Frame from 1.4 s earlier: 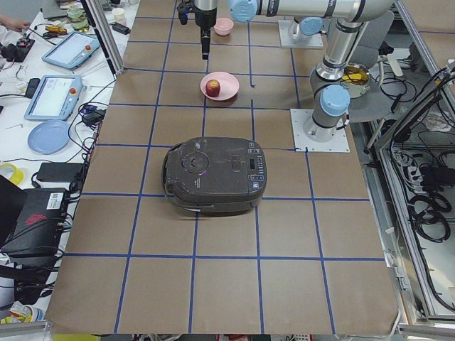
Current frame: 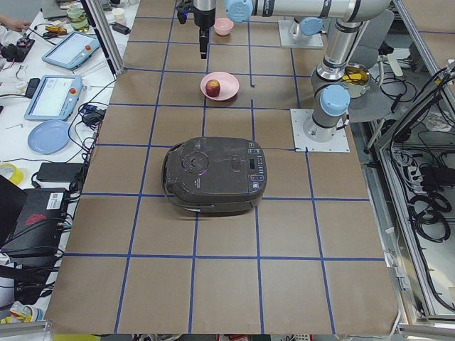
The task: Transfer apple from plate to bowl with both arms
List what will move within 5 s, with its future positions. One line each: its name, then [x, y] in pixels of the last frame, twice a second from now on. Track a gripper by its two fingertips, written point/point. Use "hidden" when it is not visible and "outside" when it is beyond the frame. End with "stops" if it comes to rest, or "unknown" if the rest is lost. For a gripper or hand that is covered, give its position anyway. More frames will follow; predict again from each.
red apple: [213, 88] [213, 88] [213, 88] [213, 88] [213, 88] [213, 88] [213, 88] [211, 86] [209, 81] [204, 72] [203, 68]
left gripper: [203, 59]/[204, 53] [204, 65]/[205, 59] [205, 72]/[206, 65] [209, 83]/[209, 76] [211, 88]/[210, 80] [212, 91]/[211, 83] [213, 94]/[213, 85] [212, 91]/[211, 83] [209, 86]/[209, 78] [205, 77]/[205, 69] [204, 73]/[204, 66]

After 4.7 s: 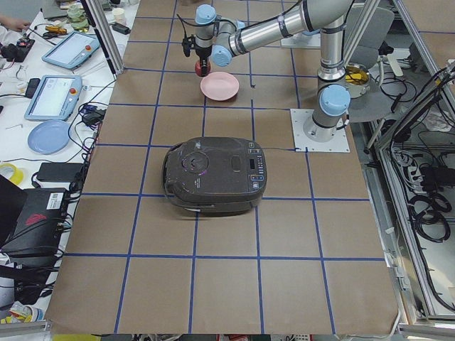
red apple: [203, 68] [203, 68] [203, 68] [203, 67] [203, 67] [203, 67] [203, 67] [205, 61] [206, 54] [209, 46] [215, 45]
left gripper: [204, 73]/[203, 66] [204, 73]/[204, 66] [204, 73]/[204, 66] [204, 72]/[204, 65] [204, 72]/[204, 65] [204, 72]/[204, 65] [204, 72]/[204, 65] [206, 66]/[205, 59] [208, 59]/[206, 52] [212, 51]/[208, 44] [219, 49]/[214, 43]
right gripper: outside outside [225, 33]/[225, 29] [225, 33]/[225, 29] [225, 35]/[225, 30] [224, 43]/[224, 39] [227, 47]/[227, 43] outside outside outside outside

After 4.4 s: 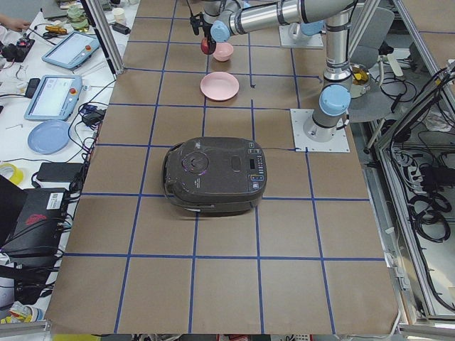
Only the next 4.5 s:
red apple: [208, 46] [214, 45] [220, 44] [221, 47] stops
left gripper: [211, 51]/[208, 44] [218, 50]/[213, 43] [224, 48]/[218, 42] [227, 50]/[219, 44] [224, 51]/[220, 45] [214, 62]/[214, 55] [208, 67]/[208, 60] [208, 60]/[208, 53] stops

